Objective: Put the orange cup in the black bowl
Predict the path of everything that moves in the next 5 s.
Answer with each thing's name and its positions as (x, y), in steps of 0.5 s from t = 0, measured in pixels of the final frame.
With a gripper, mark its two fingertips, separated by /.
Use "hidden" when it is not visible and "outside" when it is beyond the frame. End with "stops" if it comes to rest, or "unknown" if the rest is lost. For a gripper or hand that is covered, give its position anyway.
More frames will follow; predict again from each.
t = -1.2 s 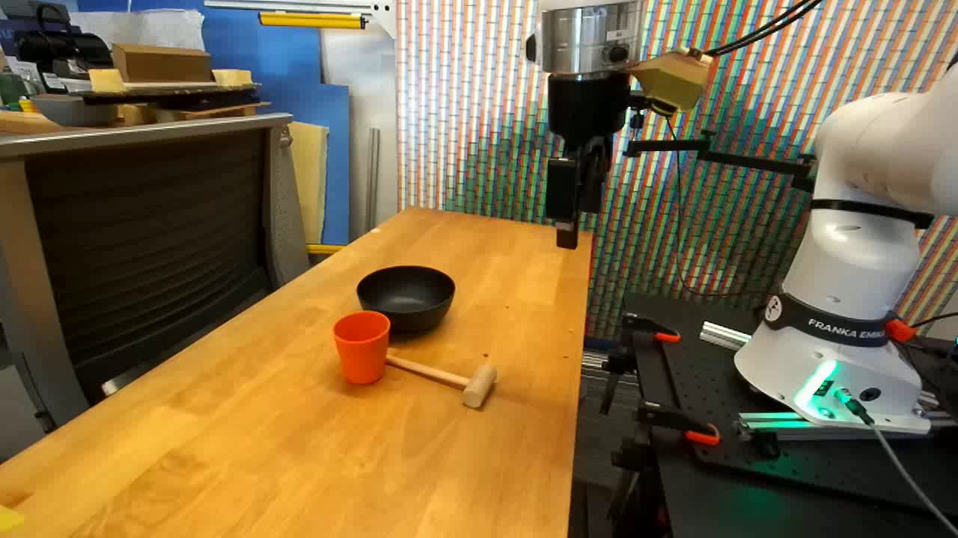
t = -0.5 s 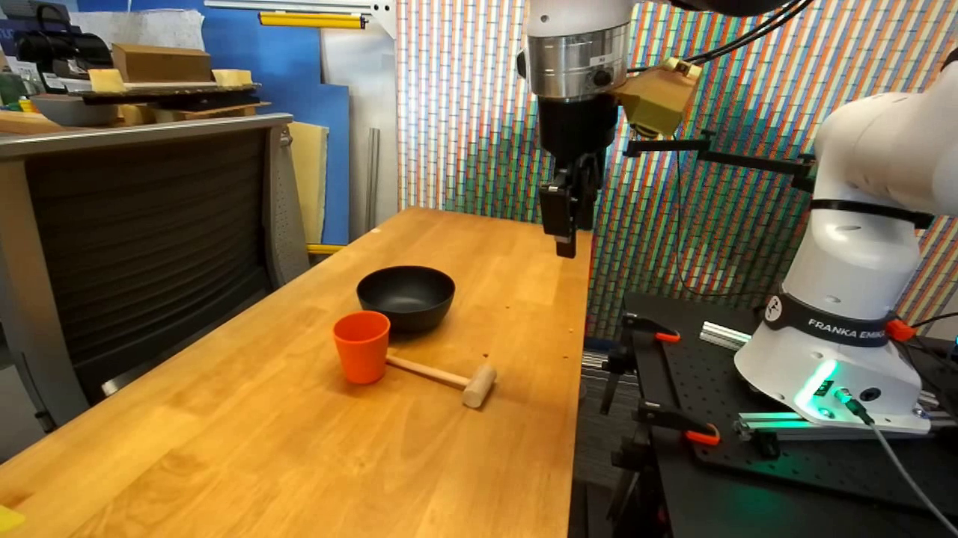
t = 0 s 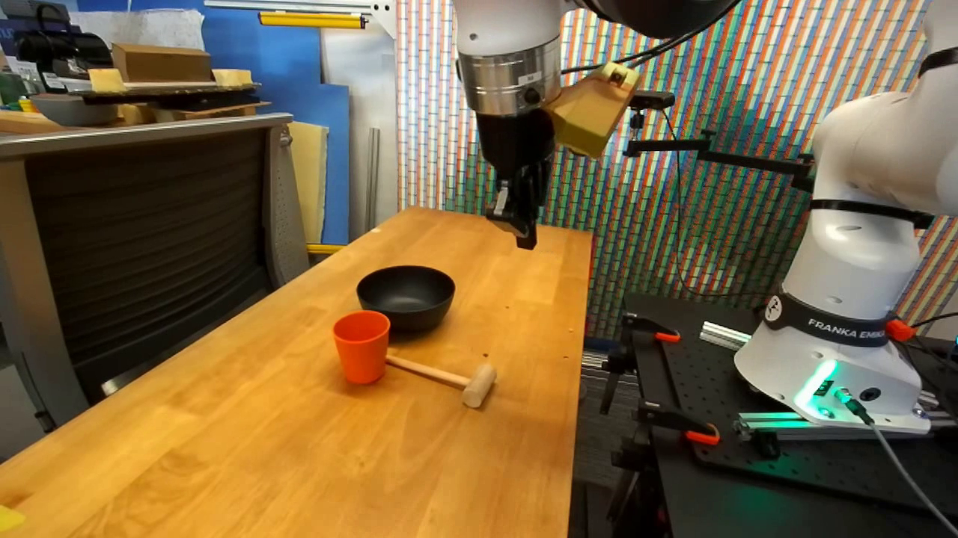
orange cup: (362, 347) (362, 347) (362, 347) (362, 347) (362, 347) (362, 347) (360, 346) (353, 322) (359, 283) (380, 258) (403, 287)
gripper: (528, 242)/(526, 246) (454, 254)/(450, 261) (397, 276)/(380, 311) (353, 279)/(334, 330) (346, 309)/(327, 358) (361, 339)/(346, 384) (361, 355)/(355, 371) (358, 345)/(356, 349) (339, 270)/(337, 273) (373, 270)/(370, 273) (394, 297)/(391, 300)

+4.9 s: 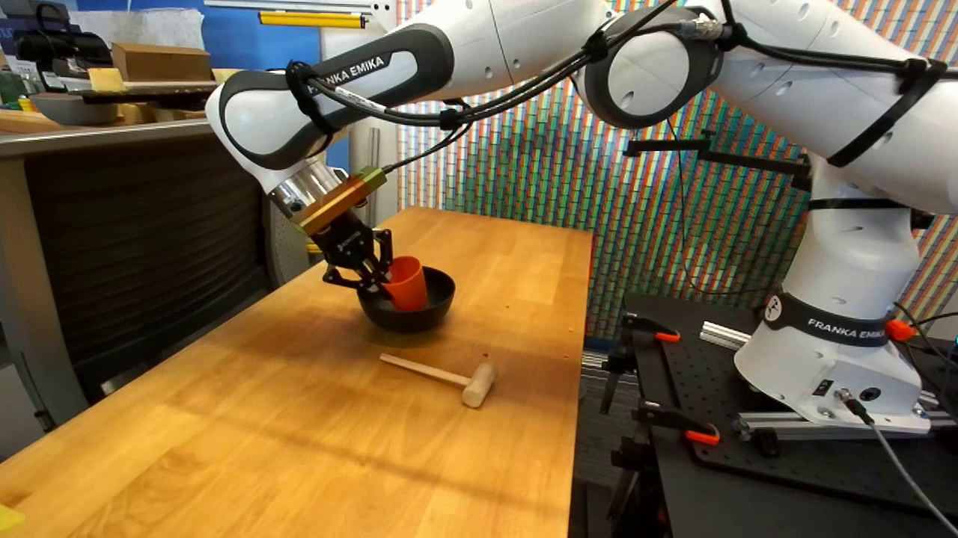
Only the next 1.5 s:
orange cup: (404, 284) (393, 303) (380, 309) (380, 309)
black bowl: (406, 299) (394, 305) (380, 312) (380, 312)
gripper: (395, 294)/(392, 297) (381, 295)/(358, 314) (343, 253)/(296, 287) (323, 187)/(273, 221)

